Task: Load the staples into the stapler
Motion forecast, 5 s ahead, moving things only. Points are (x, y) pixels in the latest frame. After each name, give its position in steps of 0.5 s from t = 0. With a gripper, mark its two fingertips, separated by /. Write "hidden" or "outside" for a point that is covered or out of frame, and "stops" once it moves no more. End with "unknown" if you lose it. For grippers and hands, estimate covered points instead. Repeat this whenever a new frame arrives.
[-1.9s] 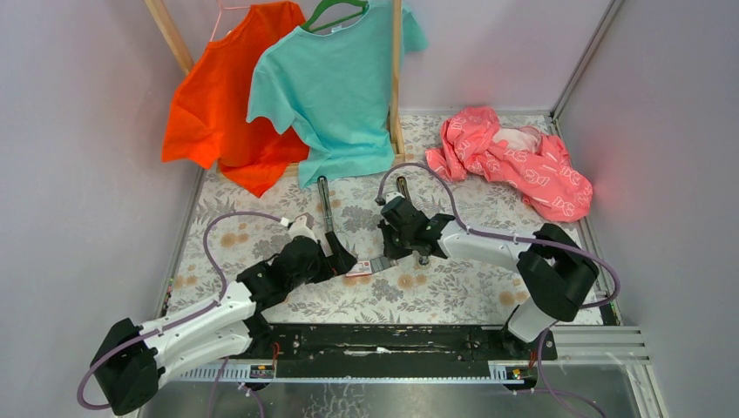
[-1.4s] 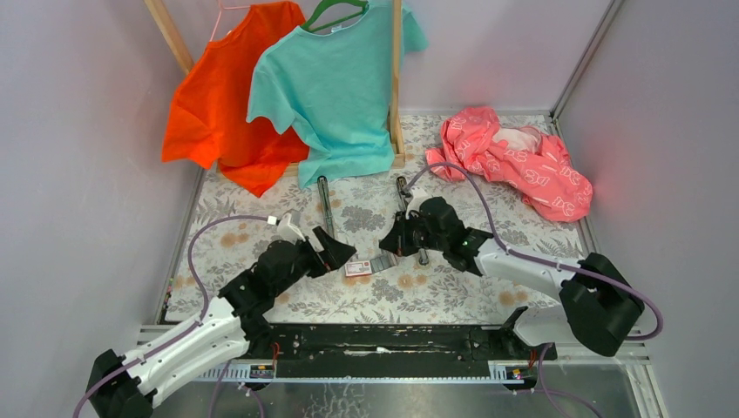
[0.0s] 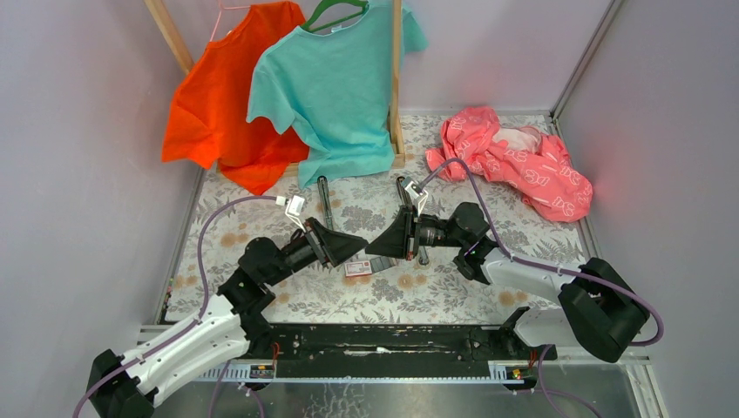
robot's left gripper: (364, 239)/(368, 240) (366, 240)/(368, 240) (366, 239)/(368, 240) (355, 231)/(357, 230) (340, 224)/(343, 223) (330, 230)/(334, 229) stops
robot's right gripper: (366, 248)/(366, 248) (365, 248)/(365, 248) (364, 247)/(364, 247) (370, 244)/(371, 239) (386, 241)/(401, 228) (407, 242)/(431, 230) (412, 238)/(438, 227) stops

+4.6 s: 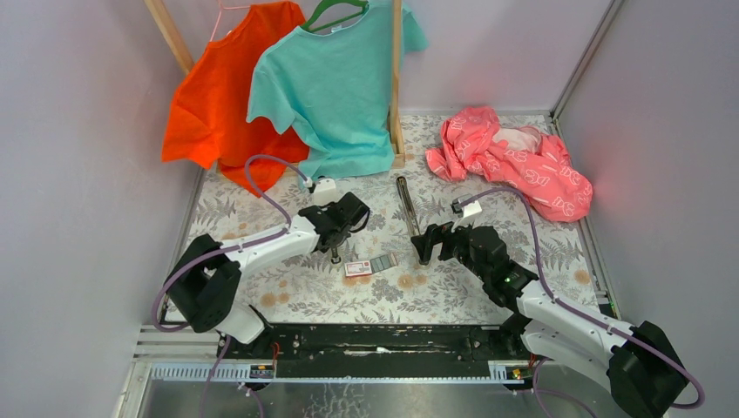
robot's left gripper: (328, 232)/(331, 231) (328, 233)/(331, 232) (327, 234)/(331, 233) (327, 233)/(330, 232) (327, 235)/(330, 234) (328, 237)/(331, 237) (325, 240)/(335, 238) (315, 246)/(338, 238) (321, 260)/(345, 253) (329, 271)/(351, 265) (332, 273)/(354, 267)
robot's right gripper: (413, 237)/(439, 228) (413, 237)/(439, 228) (413, 238)/(439, 228) (413, 238)/(439, 228) (413, 238)/(439, 228) (413, 238)/(439, 228) (412, 238)/(439, 228) (406, 241)/(431, 230) (388, 249)/(411, 238) (380, 259)/(402, 249) (383, 263)/(405, 253)

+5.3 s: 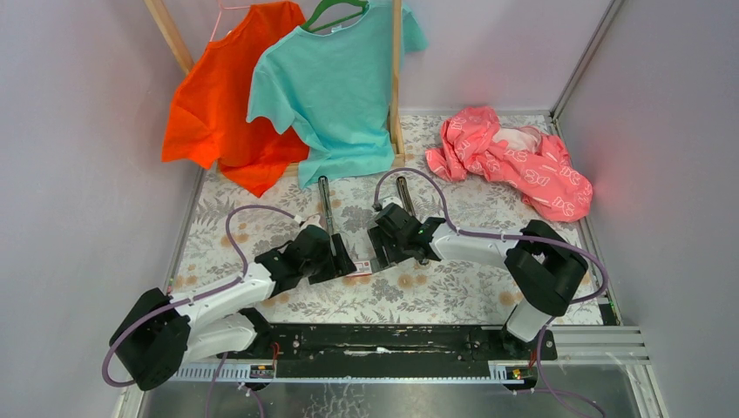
robot's right gripper: (380, 260)/(401, 251) (381, 260)/(399, 252) (384, 260)/(398, 254) (385, 260)/(400, 253) (380, 258)/(390, 253) stops

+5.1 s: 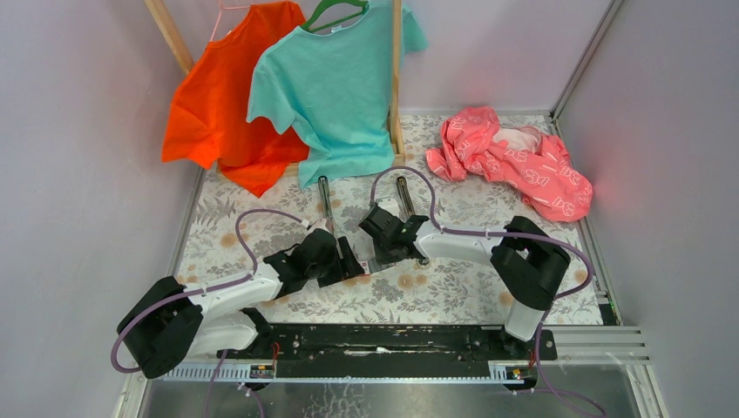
robot's right gripper: (381, 258)/(385, 257) (381, 257)/(386, 256) (381, 258)/(385, 257) (379, 258)/(383, 257) (378, 257)/(383, 255) (378, 256)/(381, 255) (379, 256)/(382, 255) (380, 252)/(383, 251) (394, 245)/(397, 244) (415, 232)/(418, 232) (418, 230)/(420, 230)

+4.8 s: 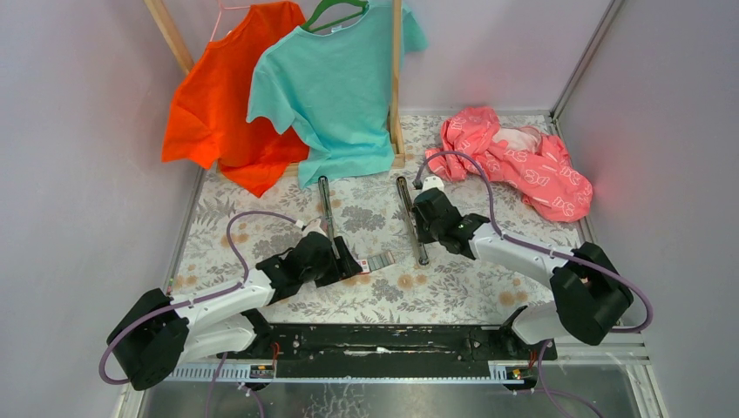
robot's right gripper: (419, 230)/(421, 229) (417, 230)/(420, 230) (418, 231)/(420, 231) (418, 233)/(420, 232) (418, 238)/(423, 236) (408, 237)/(415, 235) (386, 256)/(393, 253) (374, 261)/(381, 258) stops

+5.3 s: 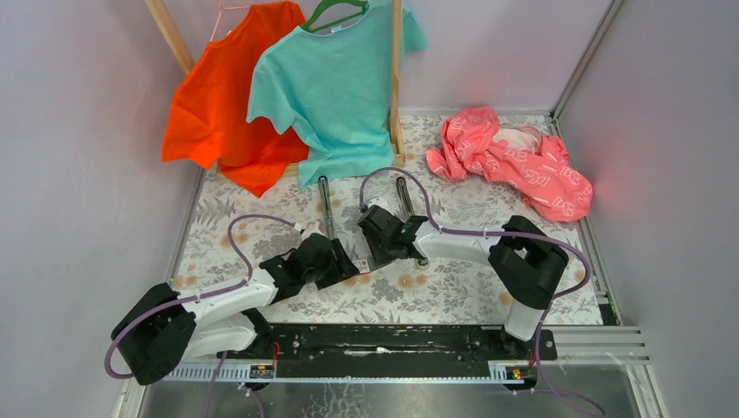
robot's right gripper: (377, 257)/(385, 254) (380, 256)/(389, 252) (382, 259)/(391, 255) (384, 258)/(390, 255) (385, 255)/(397, 250) (388, 255)/(400, 250) (389, 254)/(399, 250) (387, 254)/(395, 250) (381, 255)/(388, 252) stops

